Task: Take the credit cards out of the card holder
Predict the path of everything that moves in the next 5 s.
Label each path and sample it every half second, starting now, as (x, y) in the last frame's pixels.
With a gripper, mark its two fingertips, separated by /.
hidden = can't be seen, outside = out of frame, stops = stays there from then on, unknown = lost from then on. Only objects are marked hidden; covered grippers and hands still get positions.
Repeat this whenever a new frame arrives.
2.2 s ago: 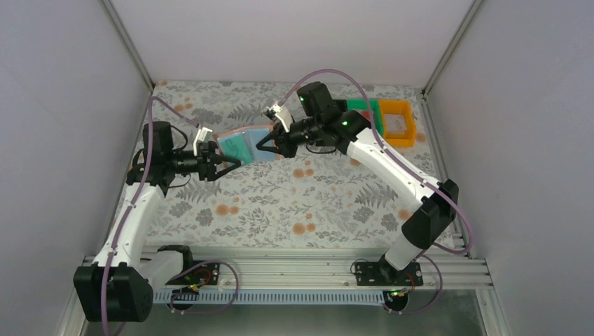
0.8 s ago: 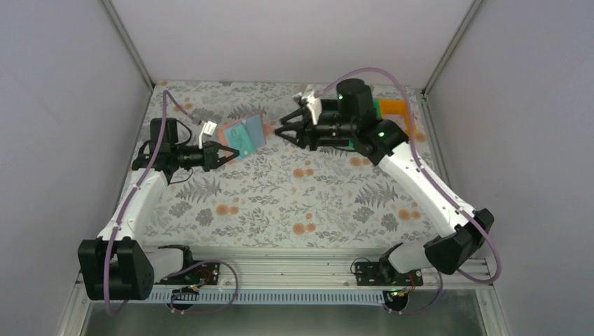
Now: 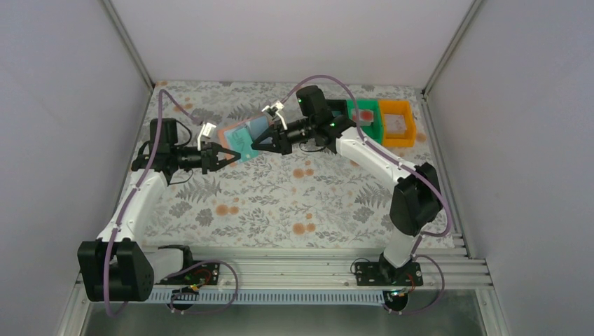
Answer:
first teal credit card: (242, 144) (243, 146) (245, 147) (247, 147) (249, 147) (253, 145) (255, 144) (249, 148) stops
robot's right gripper: (252, 147)/(252, 147) (253, 149)/(253, 149) (255, 148)/(255, 148) (257, 148)/(257, 147) (259, 149)/(260, 149) (266, 145)/(266, 145) (264, 146)/(264, 146) (259, 150)/(259, 149) (263, 148)/(264, 142) (265, 147)/(266, 138) (261, 148)/(262, 142)

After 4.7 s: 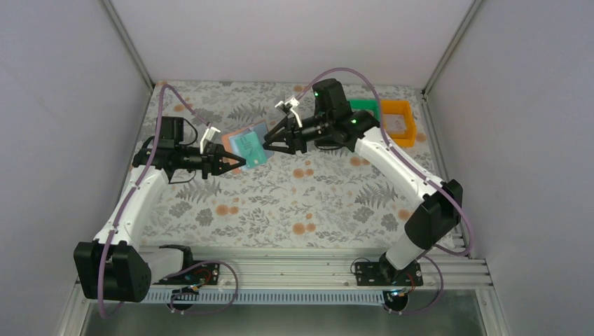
orange card holder with blue sleeves: (247, 147) (247, 147) (247, 146) (248, 146) (249, 147) (249, 147) (246, 145) (240, 142) (238, 141) stops
first teal credit card: (250, 149) (249, 149) (249, 149) (251, 150) (253, 150) (263, 143) (289, 122) (347, 111) (364, 116) (373, 122) (352, 116)
robot's left gripper: (245, 161)/(245, 161) (245, 161)/(245, 161) (245, 161)/(245, 161) (245, 160)/(245, 163) (245, 160)/(245, 161) (245, 160)/(245, 160) (242, 156)/(242, 156) (239, 155)/(240, 155) (237, 153)/(237, 153) stops
robot's right gripper: (263, 147)/(264, 140) (261, 147)/(261, 143) (257, 149)/(257, 146) (256, 151)/(256, 150) (259, 151)/(259, 151) (268, 145)/(268, 144) (298, 118)/(298, 118) (349, 114)/(350, 114) (365, 118)/(365, 118) (377, 125)/(377, 125) (362, 113)/(362, 113)

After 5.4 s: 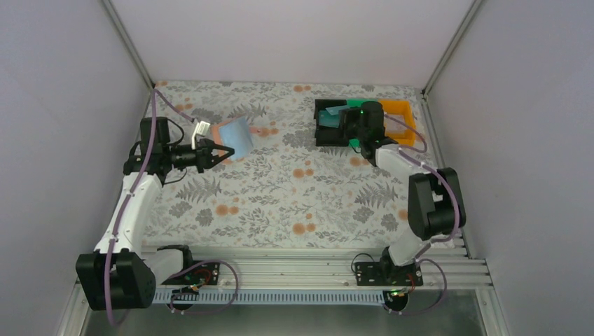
orange card holder with blue sleeves: (233, 138) (233, 138) (233, 138) (233, 138) (233, 137) (234, 133) (236, 125) (237, 117) (237, 124) (239, 127) (239, 129)
robot's left gripper: (233, 150)/(233, 150) (233, 149)/(233, 149) (233, 149)/(234, 149) (234, 149)/(234, 150) (234, 148)/(234, 148) (234, 147)/(234, 147) (234, 149)/(234, 149) (229, 135)/(229, 136) (227, 147)/(227, 148) stops
robot's right gripper: (339, 110)/(339, 111) (333, 104)/(333, 105) (329, 107)/(329, 107) (331, 110)/(330, 110) (328, 110)/(328, 112) (327, 101)/(328, 122) (324, 67)/(339, 87) (279, 124)/(280, 98) (274, 140)/(268, 109) (282, 136)/(279, 125) (263, 132)/(262, 124)

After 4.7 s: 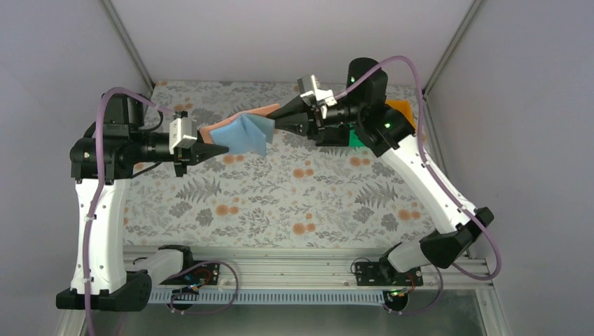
orange card holder with blue sleeves: (240, 130) (238, 129) (237, 127) (239, 128) (240, 130) (240, 132) (238, 129) (231, 124) (229, 120) (230, 117) (221, 110)
robot's left gripper: (228, 146)/(228, 147) (228, 145)/(228, 146) (228, 144)/(228, 145) (227, 144)/(227, 146) (227, 144)/(227, 145) (227, 145)/(227, 146) (226, 144)/(226, 146) (226, 144)/(226, 145) (226, 144)/(226, 146) (219, 110)/(231, 140) (217, 103)/(233, 128)
robot's right gripper: (269, 125)/(268, 120) (257, 139)/(255, 122) (258, 143)/(257, 119) (263, 154)/(260, 134) (267, 148)/(265, 134) (269, 150)/(268, 137) (262, 148)/(260, 131) (243, 144)/(243, 127) (241, 121)/(243, 116) (237, 114)/(237, 114) (229, 109)/(230, 109)

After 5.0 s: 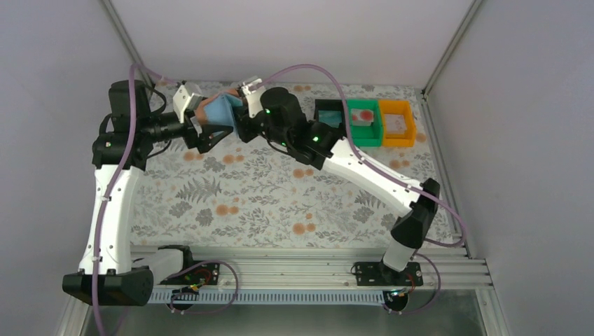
orange card holder with blue sleeves: (221, 110) (223, 120) (228, 126) (226, 123) (224, 120) (220, 121) (219, 122) (222, 120) (226, 116) (226, 112) (208, 104)
second teal credit card: hidden (219, 130) (220, 132) (219, 129) (214, 129) (213, 128) (212, 128) (216, 125) (220, 119) (216, 117) (202, 107)
robot's left gripper: (217, 103)/(233, 128) (214, 109)/(222, 117) (222, 125)/(223, 127) (219, 118)/(219, 118) (215, 112)/(216, 113) (214, 112)/(215, 113) (213, 112)/(214, 113) (214, 111)/(223, 122) (220, 121)/(223, 126) (219, 123)/(219, 124) (197, 114)/(199, 115)
robot's right gripper: (229, 109)/(229, 109) (225, 117)/(226, 116) (245, 127)/(247, 122) (251, 121)/(263, 105) (201, 147)/(227, 121) (219, 126)/(238, 111) (209, 129)/(220, 117) (232, 121)/(233, 121) (236, 115)/(236, 115) (275, 102)/(285, 94) (244, 140)/(248, 125)

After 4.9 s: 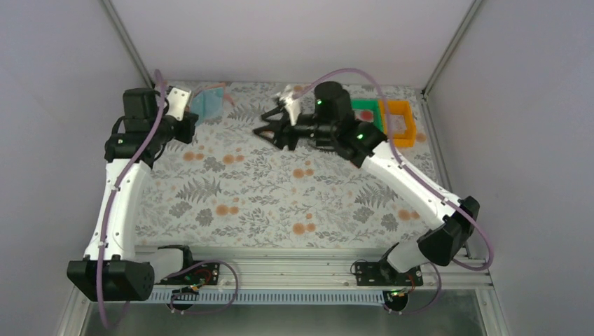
orange card holder with blue sleeves: (206, 104) (220, 107) (219, 105) (215, 105) (222, 110) (228, 117) (229, 121) stops
second teal credit card: (200, 107) (216, 112) (212, 110) (207, 108) (214, 114) (221, 123) (223, 126) (223, 127) (223, 128) (224, 129) (229, 130)
robot's left gripper: (195, 115)/(197, 116) (218, 117)/(219, 118) (211, 114)/(212, 115) (204, 115)/(206, 115) (213, 120)/(214, 121) (221, 128)/(222, 129) (222, 131)/(223, 133) stops
robot's right gripper: (254, 130)/(260, 117) (228, 122)/(230, 116) (260, 103)/(267, 98) (201, 124)/(202, 117) (227, 108)/(230, 104) (235, 124)/(235, 119) (236, 128)/(236, 121) (237, 130)/(237, 122) (236, 131)/(236, 125) (233, 130)/(233, 129) (242, 129)/(242, 129)

